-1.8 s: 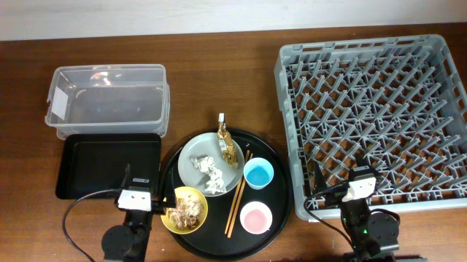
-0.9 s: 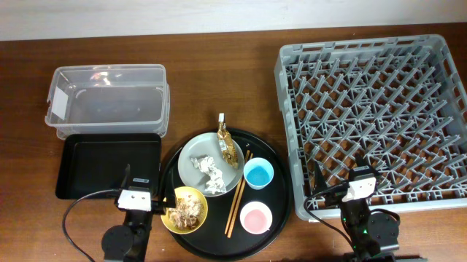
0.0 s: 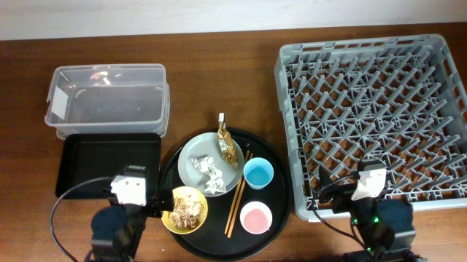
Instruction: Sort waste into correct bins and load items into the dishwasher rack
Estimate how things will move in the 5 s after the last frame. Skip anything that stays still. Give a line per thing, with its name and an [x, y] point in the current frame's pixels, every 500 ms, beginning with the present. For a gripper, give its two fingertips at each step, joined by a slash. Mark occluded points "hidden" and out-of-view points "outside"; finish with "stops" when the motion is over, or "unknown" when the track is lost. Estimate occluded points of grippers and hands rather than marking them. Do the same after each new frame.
small crumpled white napkin: [202, 164] [202, 164] hidden hidden hidden [153, 113] stops
long crumpled white napkin: [215, 180] [215, 180] [215, 180] [215, 180] hidden hidden hidden hidden [132, 121] stops
gold foil wrapper: [226, 142] [226, 142] [226, 142] [226, 142] [226, 142] [226, 142] [227, 142] [227, 142] [224, 139] [197, 123] [140, 97]
robot's left gripper: [130, 168]/[170, 172] [152, 156]/[188, 161] [190, 161]/[214, 167] [195, 138]/[195, 138] [134, 117]/[157, 115] [205, 184]/[224, 192] [205, 153]/[206, 153] [141, 106]/[163, 105] [216, 148]/[233, 147] [197, 122]/[197, 122] [129, 110]/[140, 105]
robot's right gripper: [321, 168]/[359, 162] [323, 178]/[361, 173] stops

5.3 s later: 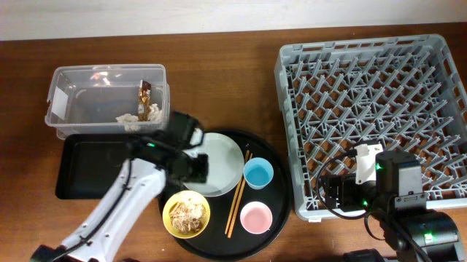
yellow bowl: [186, 214] [186, 214] [182, 213] [153, 172] [133, 152] [123, 146] [115, 144] [134, 144] [186, 150] [209, 154] [209, 155]
beige food scraps: [188, 216] [188, 216] [184, 216] [153, 176] [129, 163] [125, 172] stops
pink cup: [256, 218] [256, 218] [254, 221] [249, 226] stops
blue cup: [258, 173] [258, 173] [259, 176] [260, 182] stops
robot's left gripper: [192, 172]/[205, 171] [203, 210]/[216, 212] [205, 215]/[205, 215] [180, 168]/[180, 168] [139, 143]/[139, 143] [120, 135]/[120, 135] [112, 135]/[112, 135] [120, 137]/[120, 137] [206, 151]/[206, 151] [226, 163]/[228, 164] [212, 181]/[229, 187]

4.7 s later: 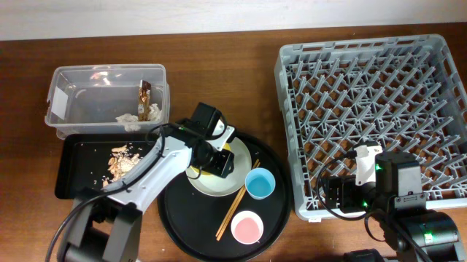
pink cup: [247, 227] [247, 227] [252, 192] [257, 157] [260, 137] [262, 138] [266, 140] [295, 143] [341, 146] [350, 147] [350, 147]
blue cup: [260, 183] [260, 183] [260, 183] [260, 183] [260, 183] [260, 183] [260, 183] [260, 183] [260, 183] [250, 157] [237, 124]
robot's left gripper: [218, 165]/[233, 170] [224, 209]/[241, 220] [232, 219]/[232, 219] [237, 131]/[237, 131] [253, 139]/[253, 139] [256, 140]/[256, 140] [254, 138]/[257, 137] [184, 141]/[200, 142] [174, 144]/[194, 145] [225, 157]/[245, 166] [248, 166]/[248, 166]
robot's right gripper: [323, 181]/[361, 177] [323, 181]/[361, 177] [323, 182]/[361, 178] [291, 155]/[320, 149] [265, 150]/[267, 136] [265, 149]/[267, 137] [265, 146]/[269, 139] [327, 146]/[346, 146] [353, 144]/[383, 152] [341, 140]/[374, 148] [331, 142]/[365, 147]

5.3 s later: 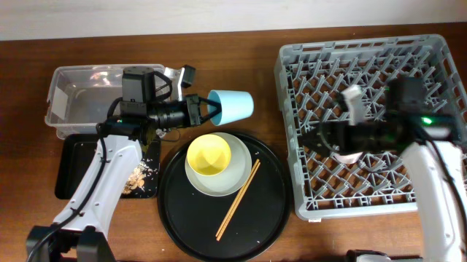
yellow bowl: [209, 155] [209, 155] [209, 155] [209, 155] [209, 155] [209, 155] [209, 155] [209, 155] [209, 155] [209, 155] [251, 106]
blue cup: [231, 107] [249, 120] [263, 124] [302, 117] [354, 108] [358, 112] [358, 110] [358, 110] [358, 110] [358, 110] hidden
robot's left gripper: [222, 109]/[222, 109] [247, 124]/[247, 124] [252, 128]/[253, 128] [189, 134]/[204, 131] [178, 138]/[194, 136] [177, 140]/[194, 137] [174, 142]/[191, 139] [174, 142]/[191, 140] [149, 155]/[174, 151] [135, 162]/[163, 154] [134, 162]/[163, 154]
robot's right gripper: [303, 140]/[327, 138] [260, 140]/[262, 124] [261, 137]/[260, 128] [323, 118]/[340, 118] [353, 107]/[373, 110] [339, 109]/[376, 115] [371, 113]/[381, 116] [349, 91]/[365, 96] [305, 128]/[329, 126] [223, 157]/[244, 152] [255, 128]/[255, 127]

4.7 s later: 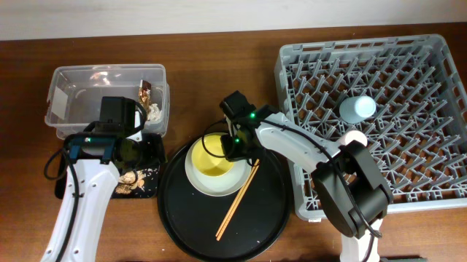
yellow bowl: [214, 155] [284, 63] [379, 52] [366, 63] hidden hidden [347, 82] stops
wooden chopstick: [239, 202] [239, 202] [239, 202] [239, 202] [239, 202] [239, 202] [240, 202] [245, 205] [251, 209] [255, 212] [263, 189]
robot's right gripper: [229, 157]/[233, 156] [316, 59]/[316, 59] [389, 52]/[389, 52] [375, 63]/[375, 63] [333, 87]/[364, 80] [278, 137]/[316, 135] [232, 206]/[262, 202] [238, 208]/[268, 209] [243, 206]/[274, 208] [254, 207]/[262, 208] [263, 184]/[264, 184]

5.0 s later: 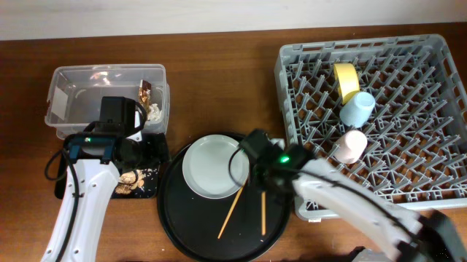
wooden chopstick: [263, 189] [309, 148] [306, 152] stops
wooden chopstick: [237, 198] [237, 198] [237, 198] [244, 201] [266, 183] [306, 142] [308, 146] [306, 151] stops
pale grey plate: [215, 167] [215, 167] [215, 167] [215, 167] [214, 167] [212, 169] [212, 169] [212, 169] [212, 169] [231, 148] [249, 127]
robot's left gripper: [131, 164]/[166, 153] [131, 164]/[166, 153] [131, 164]/[166, 153] [131, 164]/[166, 153] [131, 164]/[166, 154] [131, 165]/[166, 154] [131, 165]/[166, 154] [120, 167]/[157, 157] stops
robot's right gripper: [263, 184]/[264, 184] [307, 145]/[310, 145] [267, 157]/[288, 154] [229, 208]/[252, 204] [254, 200]/[254, 200] [312, 148]/[312, 148] [288, 135]/[304, 133] [243, 159]/[262, 156] [236, 171]/[254, 169] [247, 172]/[250, 172] [284, 128]/[284, 128]

